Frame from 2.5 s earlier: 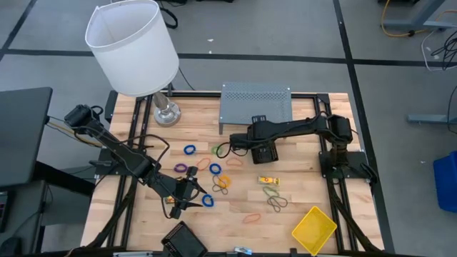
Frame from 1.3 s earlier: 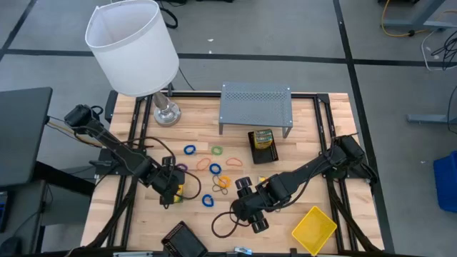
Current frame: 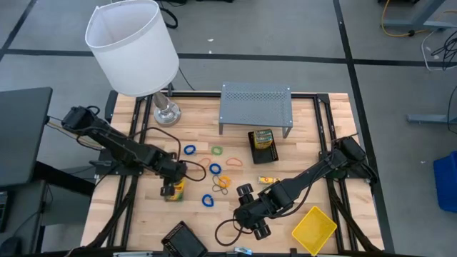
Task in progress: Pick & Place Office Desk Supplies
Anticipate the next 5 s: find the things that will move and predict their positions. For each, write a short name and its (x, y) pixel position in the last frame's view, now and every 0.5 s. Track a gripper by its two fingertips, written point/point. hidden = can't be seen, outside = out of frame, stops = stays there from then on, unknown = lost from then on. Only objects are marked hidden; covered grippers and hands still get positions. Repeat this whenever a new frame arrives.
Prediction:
yellow pack with blue label: (175, 190) (192, 176) (200, 173) (203, 172) (206, 169) (207, 169) (209, 173) (213, 180) (212, 182) (210, 179) (209, 178)
robot's left gripper: (178, 178)/(178, 179) (194, 163)/(194, 163) (197, 166)/(197, 166) (198, 166)/(198, 166) (202, 168)/(202, 168) (204, 170)/(204, 170) (200, 174)/(200, 179) (200, 176)/(200, 181) (201, 171)/(199, 181) (204, 173)/(199, 188) (214, 173)/(211, 185)
robot's right gripper: (245, 223)/(240, 210) (237, 216)/(234, 203) (214, 200)/(216, 186) (207, 176)/(211, 164) (204, 173)/(208, 161) (205, 171)/(206, 166) (211, 175)/(213, 170) (214, 182)/(215, 177) (212, 185)/(214, 179) (210, 182)/(211, 176) (208, 182)/(209, 176)

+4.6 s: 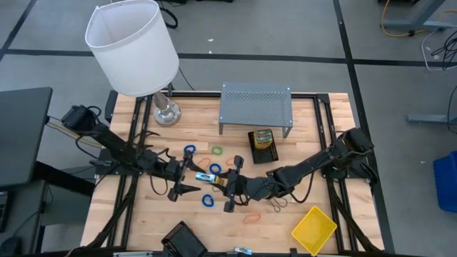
yellow pack with blue label: (209, 178) (208, 178) (211, 177) (219, 176) (228, 175) (227, 176) (226, 177) (226, 177) hidden hidden hidden
robot's left gripper: (207, 173)/(202, 189) (214, 175)/(211, 183) (214, 176)/(213, 182) (219, 173)/(218, 178) (231, 173)/(231, 179) (235, 173)/(234, 178) (235, 173)/(233, 182) (234, 177)/(228, 194) stops
robot's right gripper: (209, 182)/(210, 176) (208, 182)/(209, 176) (217, 185)/(220, 170) (228, 177)/(229, 163) (232, 180)/(232, 167) (232, 177)/(232, 169) (234, 176)/(234, 172) (250, 172)/(249, 168) (263, 154)/(263, 150) (262, 153)/(262, 150) (262, 144)/(262, 140)

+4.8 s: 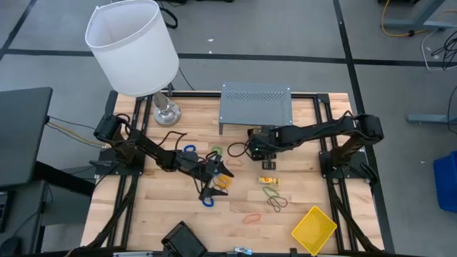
robot's right gripper: (262, 149)/(262, 146) (264, 145)/(266, 134) (264, 140)/(266, 133) (265, 135)/(268, 131) (262, 154)/(263, 149) (264, 161)/(264, 161) (265, 139)/(265, 139) (268, 129)/(268, 129) (265, 147)/(266, 144) (264, 152)/(265, 145) (267, 161)/(267, 153)

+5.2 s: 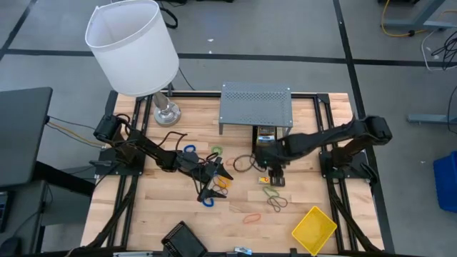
small yellow box: (268, 181) hidden hidden hidden hidden hidden hidden (264, 148) stops
robot's left gripper: (234, 180)/(227, 198) (234, 180)/(227, 197) (234, 180)/(227, 198) (234, 180)/(227, 198) (234, 181)/(226, 198) (234, 181)/(226, 199) (234, 181)/(226, 199) (221, 175)/(215, 194) (194, 171)/(192, 190) (190, 165)/(188, 182) (190, 164)/(189, 181)
robot's right gripper: (270, 175)/(270, 167) (269, 183)/(269, 175) (268, 185)/(267, 178) (266, 173)/(266, 171) (264, 146)/(264, 145) (264, 148)/(264, 144) (260, 152)/(261, 141) (243, 185)/(242, 174) (229, 194)/(228, 184) (234, 187)/(230, 178) (230, 188)/(226, 179)

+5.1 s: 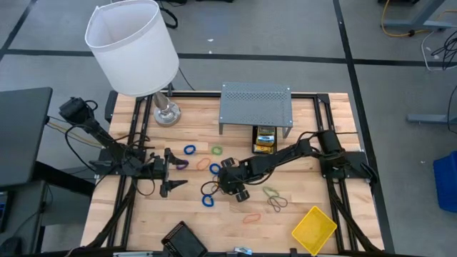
yellow-orange hair tie: hidden hidden hidden (209, 229) (197, 242) (195, 243) (193, 232) (187, 187) (187, 179) (187, 176) (188, 173)
robot's left gripper: (190, 164)/(189, 181) (190, 164)/(189, 181) (190, 164)/(189, 181) (190, 164)/(189, 181) (190, 163)/(189, 181) (190, 164)/(188, 182) (186, 184)/(179, 202) (187, 177)/(184, 193) (190, 174)/(189, 185) (189, 175)/(189, 177) (189, 173)/(189, 174)
robot's right gripper: (229, 187)/(226, 180) (237, 180)/(237, 180) (240, 184)/(240, 184) (213, 231)/(213, 231) (200, 241)/(200, 241) (199, 243)/(199, 243) (195, 224)/(195, 224) (191, 185)/(191, 185) (190, 182)/(190, 182) (191, 192)/(190, 190) (198, 243)/(195, 237)

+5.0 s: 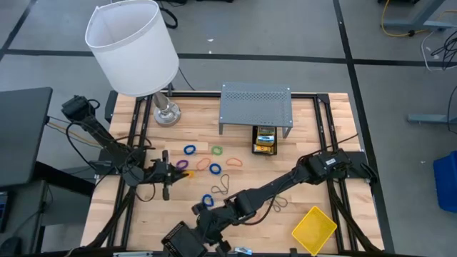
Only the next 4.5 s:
yellow-orange hair tie: (188, 173) (186, 169) (185, 168) (185, 168) (176, 193) (180, 204) (185, 216) hidden hidden (189, 200)
black mesh basket: (184, 242) (184, 242) (184, 242) (184, 242) (184, 242) (186, 239) (187, 235) (191, 220) (195, 201) (192, 202)
blue hair tie: (208, 201) (208, 201) (208, 201) (208, 201) (208, 201) (208, 201) (208, 201) (209, 196) (210, 191) (209, 191)
robot's left gripper: (189, 173)/(189, 174) (188, 168)/(188, 169) (187, 166)/(187, 167) (187, 166)/(187, 167) (177, 193)/(177, 194) (177, 224)/(176, 226) (186, 229)/(185, 230) (191, 197)/(191, 198) (191, 189)/(191, 193) (191, 179)/(192, 197)
robot's right gripper: (198, 243)/(195, 237) (198, 254)/(198, 254) (203, 251)/(203, 251) outside (207, 219)/(207, 219) (222, 197)/(222, 197) (225, 195)/(225, 195) (226, 188)/(226, 188) (226, 189)/(226, 189) (228, 194)/(228, 194)

